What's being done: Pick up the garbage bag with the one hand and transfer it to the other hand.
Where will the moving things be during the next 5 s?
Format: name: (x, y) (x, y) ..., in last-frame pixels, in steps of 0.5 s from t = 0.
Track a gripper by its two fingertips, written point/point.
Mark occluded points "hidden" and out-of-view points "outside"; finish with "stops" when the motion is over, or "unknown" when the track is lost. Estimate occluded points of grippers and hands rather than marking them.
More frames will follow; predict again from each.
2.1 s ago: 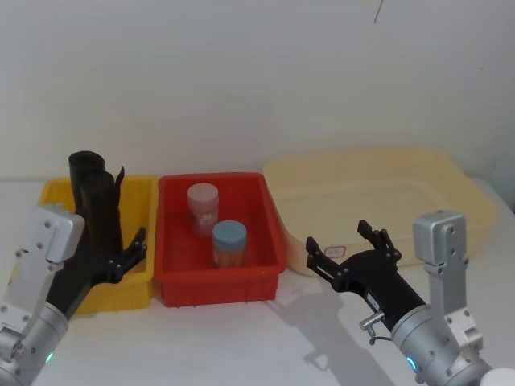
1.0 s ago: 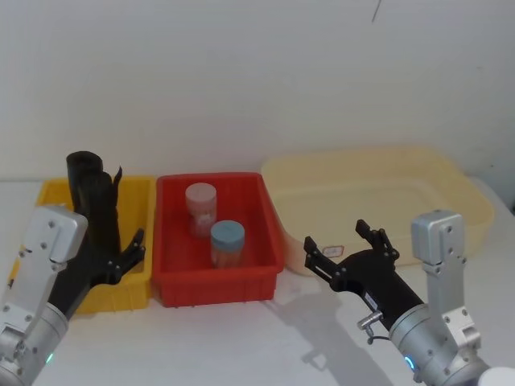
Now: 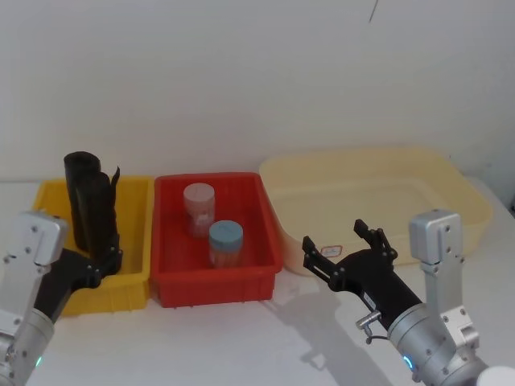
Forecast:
black garbage bag roll: (101, 223) (101, 223) (101, 223) (102, 221) (103, 218) (120, 193) (170, 146) (220, 139) (263, 159) (296, 171) (315, 171)
robot's left gripper: (64, 216)/(121, 235) (65, 207)/(120, 224) (70, 198)/(123, 214) (86, 192)/(124, 203) (96, 191)/(121, 198) (116, 164)/(140, 175) (170, 105)/(193, 123) (231, 99)/(252, 118) (270, 131)/(288, 149) (307, 139)/(324, 157) (322, 139)/(339, 157)

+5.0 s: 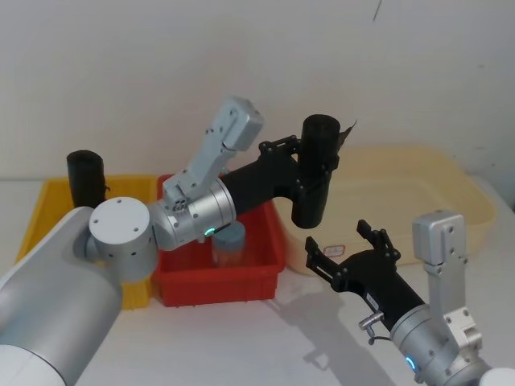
black garbage bag roll: (315, 171) (318, 170) (318, 170) (318, 170) (319, 170) (323, 166) (332, 160) (362, 151) (400, 188) (413, 199) (389, 199)
robot's left gripper: (322, 139)/(339, 157) (326, 138)/(343, 157) (327, 139)/(344, 157) (328, 138)/(345, 157) (328, 138)/(345, 157) (326, 136)/(347, 159) (318, 129)/(353, 167) (318, 129)/(353, 167) (318, 129)/(353, 167) (302, 126)/(339, 164) (250, 123)/(292, 160)
robot's right gripper: (306, 237)/(356, 219) (297, 227)/(347, 209) (292, 212)/(342, 196) (287, 200)/(336, 187) (291, 186)/(331, 176) (304, 175)/(329, 170) (309, 171)/(334, 166) (342, 164)/(367, 161) (386, 159)/(418, 159) (383, 153)/(431, 151) (350, 147)/(399, 139)

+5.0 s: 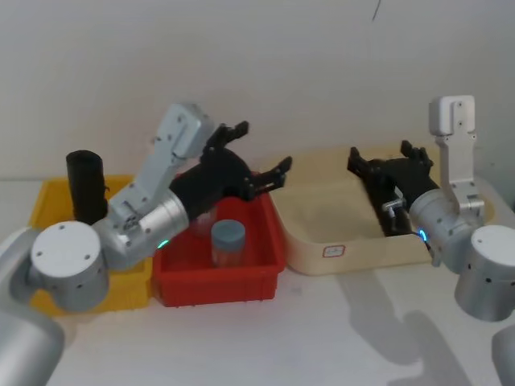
black garbage bag roll: (389, 199) (343, 230) stops
robot's left gripper: (250, 123)/(292, 160) (176, 129)/(225, 163) (87, 140)/(147, 172) outside/(59, 185) outside/(19, 193) outside/(7, 195) outside/(3, 196) stops
robot's right gripper: (350, 147)/(399, 139) (292, 164)/(340, 144) (231, 217)/(275, 183) (200, 265)/(240, 225) (210, 260)/(250, 227) (229, 242)/(271, 216) (222, 253)/(263, 225) (211, 254)/(252, 226) (211, 243)/(253, 217) (209, 241)/(252, 217) (205, 243)/(247, 219)

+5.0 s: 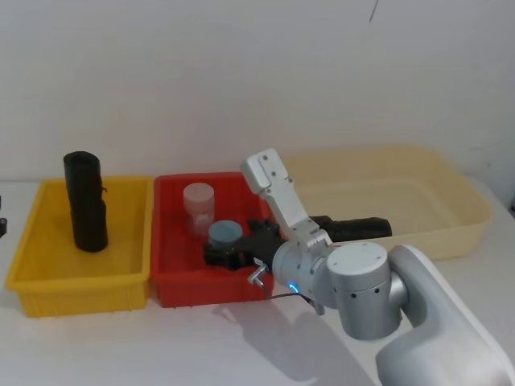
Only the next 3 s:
small jar with blue lid: (227, 244) (226, 244) (225, 235) (244, 202) (275, 175) (287, 186) (300, 197)
robot's right gripper: (205, 243)/(247, 219) (205, 244)/(243, 222) (206, 238)/(234, 222) (224, 187)/(254, 175) (279, 148)/(311, 140) (309, 171)/(349, 161) (311, 176)/(358, 164)

